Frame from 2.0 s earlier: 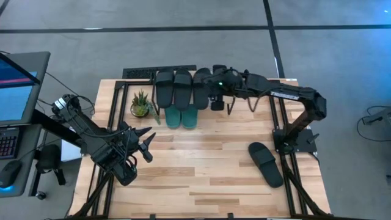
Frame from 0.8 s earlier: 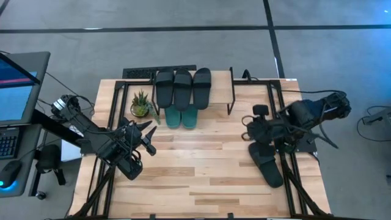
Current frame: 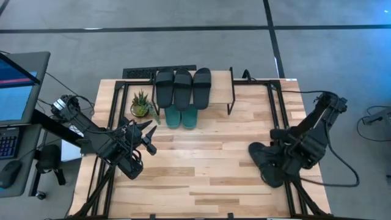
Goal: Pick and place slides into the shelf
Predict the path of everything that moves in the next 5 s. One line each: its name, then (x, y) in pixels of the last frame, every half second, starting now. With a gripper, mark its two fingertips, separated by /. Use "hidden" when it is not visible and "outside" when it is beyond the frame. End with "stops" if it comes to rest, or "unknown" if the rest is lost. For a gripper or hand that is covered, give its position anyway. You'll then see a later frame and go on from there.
black slide sandal: (266, 164) (266, 164) (266, 164) (266, 164) (266, 164) (266, 164) (266, 164) (262, 162) (255, 158) (250, 158) (247, 160)
robot's right gripper: (268, 158)/(268, 152) (275, 165)/(275, 159) (271, 167)/(271, 161) (269, 164)/(269, 158) (266, 164)/(266, 159) (264, 162)/(264, 157) (266, 157)/(266, 156) (261, 156)/(261, 156) (253, 150)/(254, 150) (248, 151)/(248, 151) (246, 154)/(246, 152)

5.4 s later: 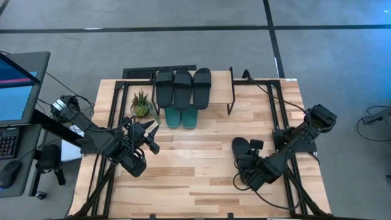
black slide sandal: (244, 161) (244, 161) (243, 161) (243, 161) (243, 161) (244, 160) (244, 157) (245, 153) (240, 137) (234, 117) (228, 98)
robot's right gripper: (244, 157)/(245, 154) (244, 159)/(244, 153) (244, 158)/(244, 154) (244, 157)/(243, 153) (243, 155)/(243, 155) (243, 153)/(243, 153) (244, 151)/(244, 151) (248, 145)/(248, 145) (242, 135)/(242, 135) (236, 114)/(236, 114) (229, 88)/(229, 88)

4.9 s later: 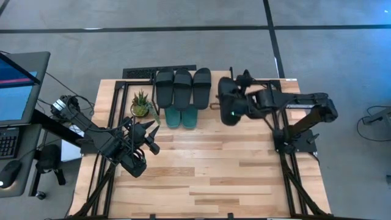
black slide sandal: (229, 101) (224, 85) (223, 84) (222, 83) (221, 85) (221, 86) stops
robot's right gripper: (230, 93)/(230, 93) (226, 76)/(226, 76) (223, 75)/(223, 75) (223, 73)/(223, 73) (221, 77)/(221, 77) (220, 80)/(220, 80) (221, 81)/(221, 81) (220, 82)/(220, 82) (218, 82)/(218, 82) (219, 84)/(219, 83) (219, 85)/(219, 83)

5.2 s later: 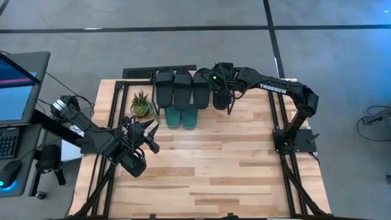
robot's left gripper: (155, 120)/(159, 124) (155, 120)/(159, 124) (155, 120)/(159, 124) (155, 120)/(159, 124) (155, 120)/(159, 124) (155, 120)/(159, 124) (155, 120)/(159, 124) (153, 115)/(158, 118) (153, 110)/(158, 113) (183, 119)/(186, 125) (199, 97)/(201, 104)
robot's right gripper: (219, 86)/(219, 83) (219, 86)/(219, 83) (220, 86)/(220, 84) (221, 89)/(221, 82) (221, 89)/(222, 82) (226, 88)/(227, 81) (232, 91)/(235, 83) (248, 92)/(250, 83) (254, 102)/(254, 93) (255, 103)/(254, 94) (258, 106)/(255, 96)

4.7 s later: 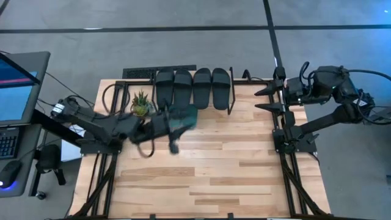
robot's left gripper: (193, 116)/(195, 124) (196, 86)/(198, 92) (171, 87)/(174, 93) (156, 98)/(159, 103) (145, 100)/(147, 104) (129, 97)/(131, 101) (140, 107)/(141, 112) (136, 100)/(138, 104) stops
robot's right gripper: (255, 105)/(254, 95) (260, 106)/(258, 95) (269, 111)/(267, 101) (268, 118)/(267, 110) (268, 117)/(267, 109) (269, 116)/(267, 108) (270, 112)/(269, 105) (270, 113)/(269, 105) (269, 113)/(268, 106) (259, 120)/(258, 113) (257, 122)/(255, 115)

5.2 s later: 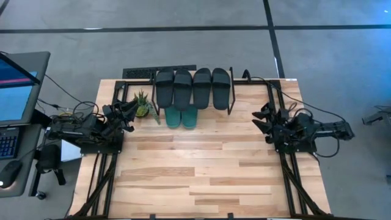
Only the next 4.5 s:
robot's left gripper: (138, 101)/(139, 104) (141, 103)/(142, 106) (143, 105)/(145, 109) (150, 120)/(151, 125) (153, 129)/(153, 134) stops
robot's right gripper: (253, 120)/(252, 114) (246, 124)/(245, 119) (245, 132)/(244, 126) (245, 132)/(244, 126) (244, 130)/(243, 124) (242, 133)/(241, 127) (249, 150)/(245, 143) (251, 150)/(247, 142) (251, 149)/(248, 141) (249, 145)/(248, 137)

